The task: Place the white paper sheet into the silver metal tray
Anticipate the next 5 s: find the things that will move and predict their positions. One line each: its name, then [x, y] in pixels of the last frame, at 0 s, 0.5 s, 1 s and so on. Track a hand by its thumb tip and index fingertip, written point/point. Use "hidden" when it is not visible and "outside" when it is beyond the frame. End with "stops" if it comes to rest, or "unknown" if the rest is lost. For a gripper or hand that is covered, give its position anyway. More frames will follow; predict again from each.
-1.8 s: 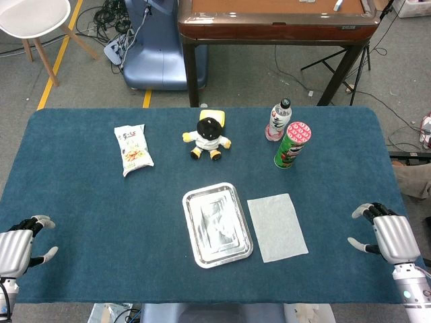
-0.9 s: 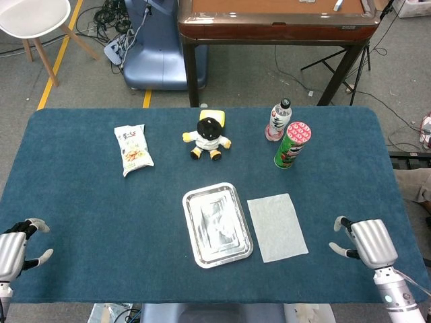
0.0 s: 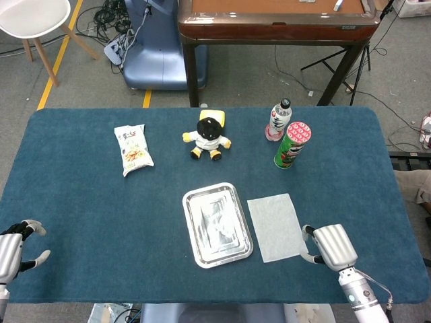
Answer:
white paper sheet: [277, 227] [277, 227] [277, 227] [277, 227] [277, 227] [277, 227] [276, 222] [275, 217] [276, 212] [274, 204] [265, 198]
right robot hand: [301, 254]/[305, 240] [292, 260]/[295, 248] [288, 263]/[291, 250] [285, 262]/[287, 250] [280, 261]/[282, 250] [278, 261]/[280, 249] [276, 253]/[278, 247] [277, 245]/[279, 242] [281, 234]/[283, 232] [274, 226]/[276, 224] [261, 221]/[263, 217]

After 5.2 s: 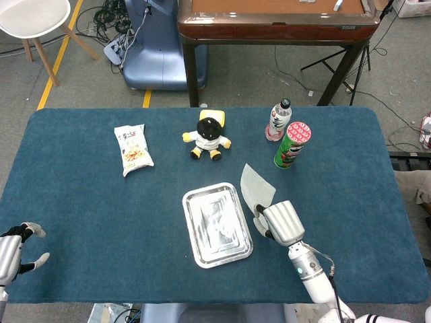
white paper sheet: [259, 196] [226, 207] [219, 220] [216, 228] [215, 225] [214, 220] [215, 219] [214, 221] [215, 223] stops
right robot hand: [255, 219]/[257, 215] [232, 228]/[234, 224] [228, 241]/[228, 236] [229, 244]/[230, 239] [231, 238]/[231, 234] [227, 233]/[228, 229] [227, 232]/[226, 224] [227, 239]/[221, 219] [229, 242]/[222, 220] [235, 243]/[227, 225] [236, 246]/[226, 233]

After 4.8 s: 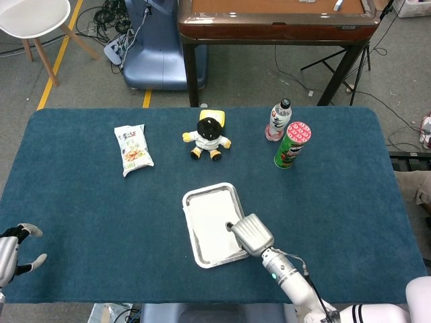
left robot hand: [46, 254]/[42, 236] [44, 254]/[40, 235] [44, 254]/[39, 235] [42, 254]/[38, 234] [42, 254]/[38, 234] [42, 254]/[37, 234] [43, 254]/[38, 235] [43, 254]/[38, 235] [42, 254]/[38, 234] [39, 254]/[34, 234] [36, 254]/[31, 234]
right robot hand: [238, 243]/[228, 229] [233, 250]/[224, 238] [230, 254]/[221, 240] [229, 253]/[220, 238] [229, 251]/[219, 236] [230, 249]/[220, 234] [237, 255]/[226, 239] [242, 261]/[231, 245] [242, 262]/[231, 247] [240, 262]/[229, 247] [238, 262]/[227, 247]

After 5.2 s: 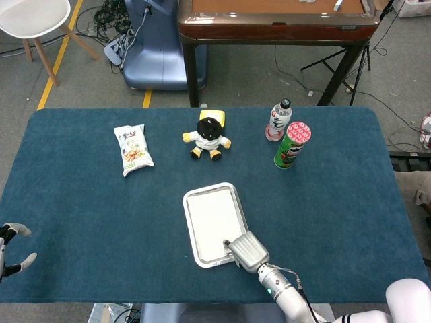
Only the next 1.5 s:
left robot hand: [36, 254]/[30, 234] [36, 254]/[31, 234] [42, 255]/[37, 235] [48, 257]/[44, 237]
right robot hand: [237, 262]/[226, 247] [241, 258]/[229, 242] [267, 249]/[258, 229] [286, 244]/[280, 224]

